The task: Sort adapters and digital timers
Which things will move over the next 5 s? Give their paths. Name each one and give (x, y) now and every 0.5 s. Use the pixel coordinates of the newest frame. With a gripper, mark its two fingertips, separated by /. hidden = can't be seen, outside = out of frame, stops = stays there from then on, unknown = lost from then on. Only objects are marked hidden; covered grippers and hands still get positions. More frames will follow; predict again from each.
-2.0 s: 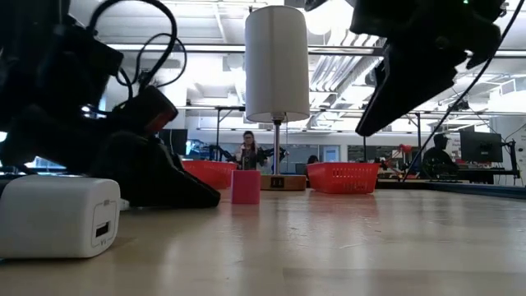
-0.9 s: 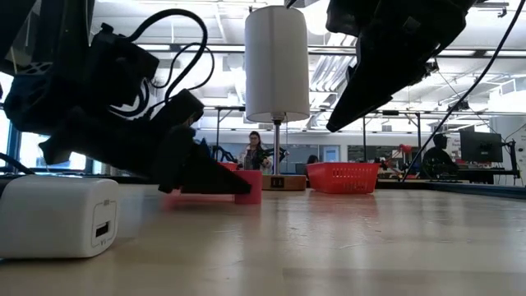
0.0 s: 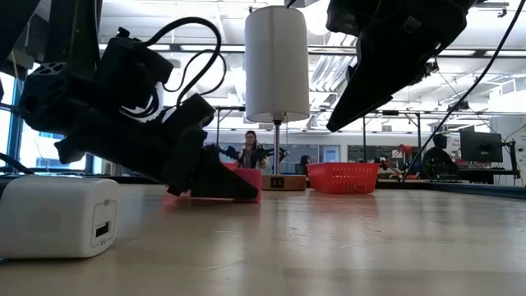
pink USB power adapter: (247, 186) (249, 146) (222, 111) (224, 102) (225, 103) (212, 89) (237, 75) (263, 62) (273, 77) (276, 85) (279, 90)
robot's left gripper: (246, 197)/(250, 198) (255, 172)/(254, 154) (228, 139)/(220, 106) (231, 129)/(222, 95) (231, 129)/(222, 95) (215, 116)/(206, 78) (238, 97)/(229, 57) (263, 90)/(256, 52) (272, 105)/(268, 68) (272, 113)/(268, 73) (270, 115)/(266, 74)
robot's right gripper: (331, 125)/(329, 130) (323, 117)/(323, 125) (284, 26)/(273, 44) (278, 1)/(264, 29) (265, 23)/(260, 42) (280, 12)/(265, 56) (296, 1)/(268, 57) (296, 18)/(267, 52) (284, 71)/(252, 95) (279, 70)/(253, 90) (274, 79)/(260, 90)

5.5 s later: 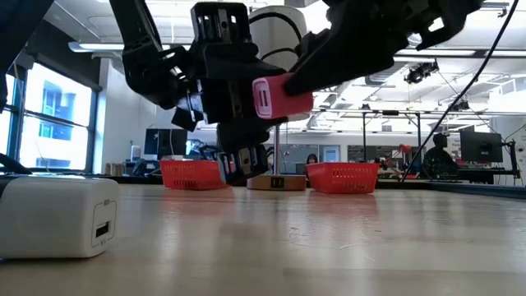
pink USB power adapter: (283, 95) (293, 101) (297, 101) (297, 101) (296, 104) (295, 108) (361, 73) (383, 41) (365, 25) hidden hidden
robot's left gripper: (286, 122)/(283, 86) (296, 122)/(294, 88) (299, 120)/(298, 85) (301, 120)/(300, 85) (299, 120)/(297, 83) (310, 124)/(306, 75) (327, 90)/(316, 48) (293, 71)/(290, 46) (286, 65)/(281, 37) (288, 45)/(282, 14) outside
robot's right gripper: (287, 93)/(276, 99) (296, 103)/(287, 106) (292, 106)/(286, 107) (294, 106)/(288, 106) (294, 105)/(287, 105) (296, 107)/(289, 107) (358, 72)/(350, 74) (389, 37)/(384, 39) (371, 53)/(369, 59) outside outside

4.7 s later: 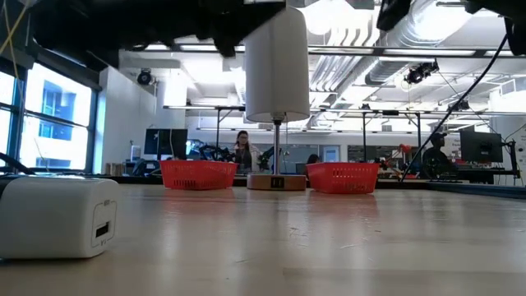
robot's left gripper: (286, 6)/outside outside outside outside outside outside outside outside outside outside outside

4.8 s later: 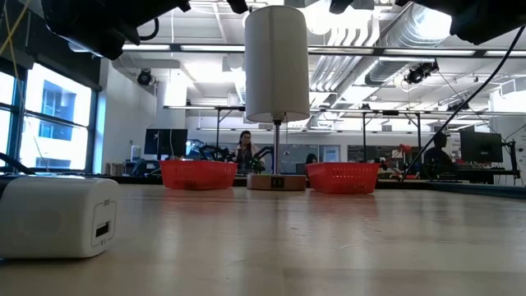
pink USB power adapter: hidden hidden hidden hidden hidden hidden hidden (269, 69) (274, 68) (281, 72) (284, 74)
robot's left gripper: outside outside outside outside outside (295, 6)/outside (260, 41)/(264, 42) (272, 57)/(277, 64) (280, 58)/(286, 66) (285, 57)/(293, 65) (286, 63)/(293, 70)
robot's right gripper: outside outside outside outside outside outside/(304, 6) outside/(308, 37) (285, 15)/(295, 59) (282, 28)/(297, 63) (274, 49)/(291, 78) (270, 66)/(287, 89)

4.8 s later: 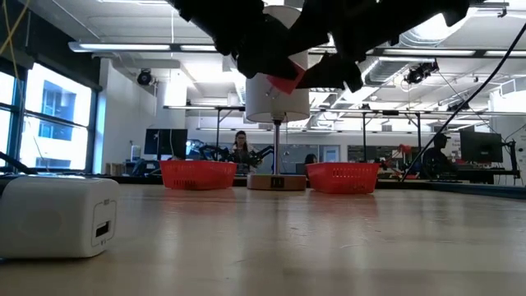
pink USB power adapter: (284, 73) (284, 74) (282, 74) (301, 89) (319, 104) (338, 118) (348, 111) (352, 122) (346, 136) (339, 152) hidden
robot's left gripper: (286, 63)/(293, 70) (285, 63)/(294, 71) (284, 62)/(296, 70) (284, 56)/(296, 63) (285, 48)/(297, 54) (265, 75)/(270, 84) (266, 82)/(270, 90) (265, 87)/(267, 94) (265, 87)/(268, 94) (261, 92)/(263, 99) (261, 93)/(262, 100)
robot's right gripper: (269, 62)/(288, 88) (273, 71)/(284, 85) (274, 72)/(282, 82) (283, 73)/(291, 80) (300, 90)/(309, 92) (326, 118)/(335, 117) (342, 109)/(351, 107) (347, 127)/(357, 126) (339, 134)/(349, 134) (328, 154)/(338, 153) (324, 158)/(335, 158)

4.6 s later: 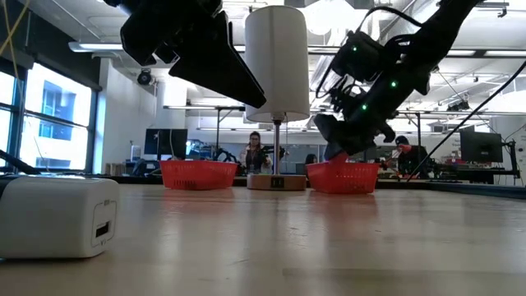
robot's left gripper: (261, 93)/(262, 100) (261, 93)/(262, 100) (260, 94)/(261, 101) (251, 89)/(248, 97) (200, 75)/(183, 80) (101, 85)/(61, 87) (102, 26)/(73, 26) (113, 70)/(91, 73) (61, 144)/(23, 138) (27, 138)/outside (64, 169)/outside
robot's right gripper: (327, 157)/(337, 157) (324, 159)/(336, 159) (316, 157)/(330, 160) (305, 146)/(323, 148) (303, 98)/(316, 102) (309, 75)/(319, 86) (314, 60)/(321, 77) stops

